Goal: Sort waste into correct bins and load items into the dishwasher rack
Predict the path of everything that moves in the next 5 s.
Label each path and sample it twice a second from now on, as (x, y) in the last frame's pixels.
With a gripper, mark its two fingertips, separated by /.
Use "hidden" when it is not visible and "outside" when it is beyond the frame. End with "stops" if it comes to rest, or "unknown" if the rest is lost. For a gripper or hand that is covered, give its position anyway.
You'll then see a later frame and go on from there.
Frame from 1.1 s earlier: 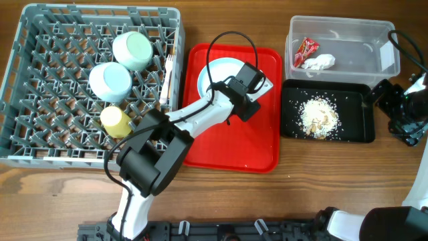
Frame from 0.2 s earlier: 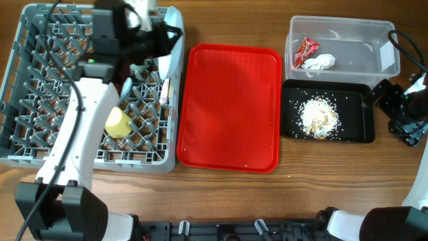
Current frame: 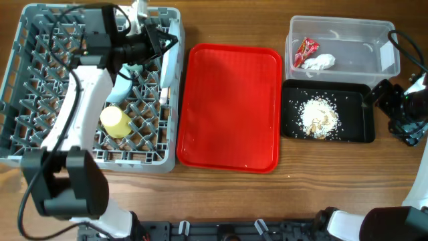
robot's left gripper: (177, 40)/(177, 40) (143, 51)/(164, 39) (111, 114)/(144, 101) (101, 133)/(139, 129) (101, 133)/(139, 129) (101, 133)/(139, 129) (101, 133)/(139, 129) (101, 133)/(139, 129) (103, 134)/(142, 133) (109, 120)/(146, 123) (115, 127)/(150, 129)
robot's right gripper: (364, 104)/(393, 132) (352, 90)/(380, 114) (291, 76)/(325, 82) (310, 114)/(348, 116) (304, 115)/(341, 119) (318, 118)/(358, 117) (304, 122)/(338, 122) stops

